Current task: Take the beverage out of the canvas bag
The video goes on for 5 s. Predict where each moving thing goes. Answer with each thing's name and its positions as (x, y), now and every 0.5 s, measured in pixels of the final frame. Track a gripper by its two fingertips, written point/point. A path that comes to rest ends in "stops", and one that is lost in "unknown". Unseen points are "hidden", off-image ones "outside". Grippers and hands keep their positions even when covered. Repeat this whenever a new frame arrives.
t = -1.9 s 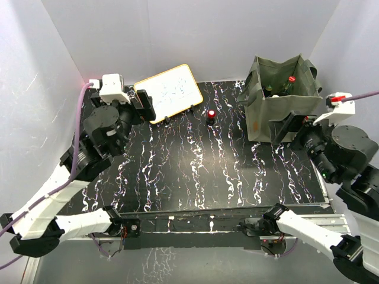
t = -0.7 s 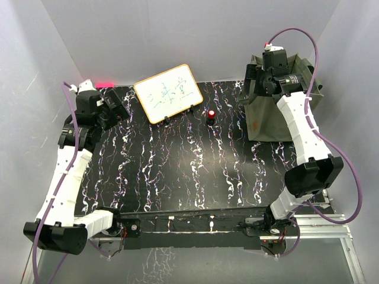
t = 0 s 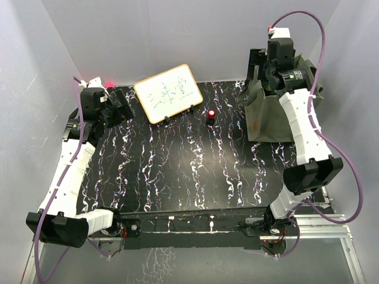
olive green canvas bag: (280, 98) (280, 98) (280, 99) (280, 101) (277, 105) (273, 111) (268, 119) (264, 125) (260, 132) stops
robot's left gripper: (111, 119)/(132, 111) (112, 120)/(133, 111) (114, 120)/(135, 112) (118, 121)/(138, 111) (123, 119)/(142, 108) (126, 120)/(144, 109) (131, 125)/(147, 113) (131, 128)/(146, 115) (133, 128)/(148, 115) (136, 123)/(151, 109) (139, 119)/(153, 105)
robot's right gripper: (253, 72)/(278, 73) (251, 94)/(270, 93) (259, 100)/(263, 100) (260, 105)/(262, 105) (260, 114)/(262, 114) (257, 125)/(259, 125) (254, 137)/(257, 137) (246, 147)/(248, 146) (240, 155)/(241, 155) (233, 145)/(243, 144) (245, 115)/(269, 113)

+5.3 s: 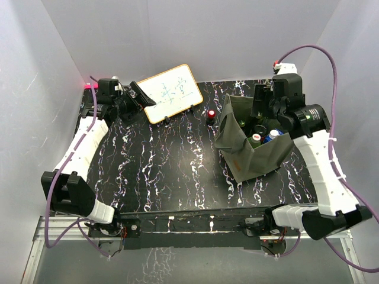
cola bottle with red cap: hidden hidden hidden hidden hidden (268, 105) (256, 94) (226, 86) (196, 112) (173, 143) (165, 124)
robot's left gripper: (141, 117)/(155, 103) (140, 114)/(155, 101) (139, 115)/(154, 102) (138, 117)/(153, 104) (134, 119)/(150, 105) (133, 119)/(149, 105) (136, 119)/(151, 105) (136, 117)/(151, 103) (129, 105)/(146, 92) (111, 103)/(131, 92) (105, 100)/(128, 91)
robot's right gripper: (256, 107)/(280, 108) (255, 116)/(271, 117) (258, 118)/(271, 118) (259, 116)/(268, 117) (266, 112)/(274, 114) (283, 79)/(292, 82) (276, 49)/(284, 53) (247, 46)/(253, 50) (185, 92)/(192, 91) (164, 118)/(170, 114) (154, 103)/(160, 99)

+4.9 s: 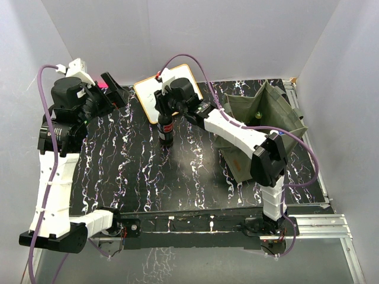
robot's left gripper: (107, 102)/(129, 92) (102, 97)/(126, 91) (101, 95)/(126, 89) (102, 95)/(127, 89) (104, 94)/(128, 88) (115, 103)/(136, 94) (117, 110)/(136, 99) (120, 111)/(139, 100) (114, 104)/(134, 93) (111, 99)/(133, 93) (105, 103)/(128, 99)
robot's right gripper: (156, 106)/(162, 103) (153, 101)/(158, 97) (153, 100)/(159, 96) (155, 102)/(162, 98) (153, 99)/(172, 88) (206, 106)/(231, 97) (237, 108)/(261, 104) (255, 108)/(274, 108) (249, 117)/(264, 118) (252, 117)/(266, 119) (255, 116)/(266, 118)

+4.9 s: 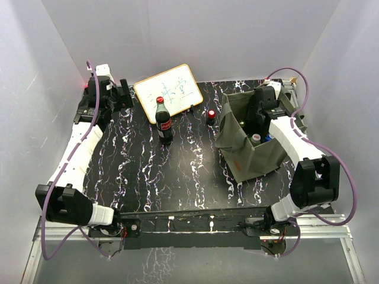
green glass bottle with yellow label: (254, 126) (254, 126) (254, 125) (256, 118) (259, 107) (257, 95) (219, 103) (190, 119) (178, 135) (169, 146) (168, 144)
robot's left gripper: (106, 103)/(129, 98) (108, 102)/(132, 99) (114, 97)/(137, 93) (119, 103)/(141, 96) (115, 108)/(137, 100) (118, 109)/(139, 101) (120, 108)/(141, 100) (118, 105)/(140, 98) (112, 105)/(135, 99) (117, 106)/(141, 103) (116, 108)/(140, 105)
robot's right gripper: (254, 116)/(266, 118) (256, 116)/(262, 117) (255, 114)/(262, 115) (260, 102)/(267, 104) (268, 89)/(276, 92) (273, 74)/(280, 79) (240, 72)/(246, 76) (174, 139)/(181, 137) (172, 135)/(179, 133) (164, 132)/(170, 130) (158, 130)/(170, 125)

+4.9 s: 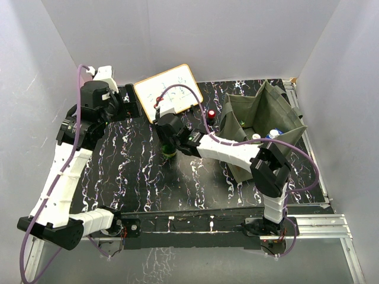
green glass bottle with red and yellow labels: (240, 134) (240, 134) (240, 134) (240, 134) (240, 134) (240, 134) hidden hidden hidden (242, 131) (246, 122)
robot's left gripper: (116, 108)/(140, 105) (117, 107)/(141, 103) (122, 112)/(144, 105) (119, 123)/(140, 111) (113, 133)/(133, 121) (110, 135)/(129, 123) (110, 133)/(128, 121) (110, 132)/(129, 120) (109, 132)/(129, 121) (113, 130)/(132, 118) (117, 132)/(133, 119)
robot's right gripper: (160, 132)/(169, 128) (159, 121)/(179, 113) (224, 99)/(250, 95) (259, 99)/(284, 100) (249, 122)/(271, 120) (235, 129)/(253, 124) (231, 127)/(247, 119) (233, 127)/(246, 120) (236, 127)/(245, 122) (243, 122)/(249, 122) (256, 99)/(262, 103)

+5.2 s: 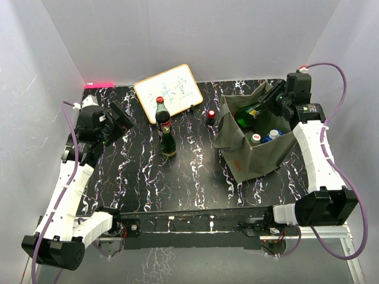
green glass bottle with red and yellow labels: (249, 115) (251, 110) (257, 88) (233, 79) (178, 127) (167, 170) (175, 164) (172, 162) (172, 159) stops
robot's left gripper: (117, 132)/(133, 119) (117, 131)/(133, 118) (117, 130)/(134, 118) (117, 128)/(134, 116) (115, 124)/(133, 113) (111, 124)/(130, 114) (112, 125)/(133, 116) (113, 123)/(136, 117) (114, 123)/(137, 118) (116, 124)/(140, 120) (120, 122)/(143, 117)
robot's right gripper: (260, 100)/(265, 104) (267, 99)/(270, 105) (279, 76)/(282, 83) (262, 60)/(263, 66) (193, 100)/(197, 104) (165, 149)/(172, 148) (170, 152)/(177, 149) (168, 146)/(175, 144) (168, 146)/(174, 143) (157, 144)/(175, 137) (187, 155)/(205, 147)

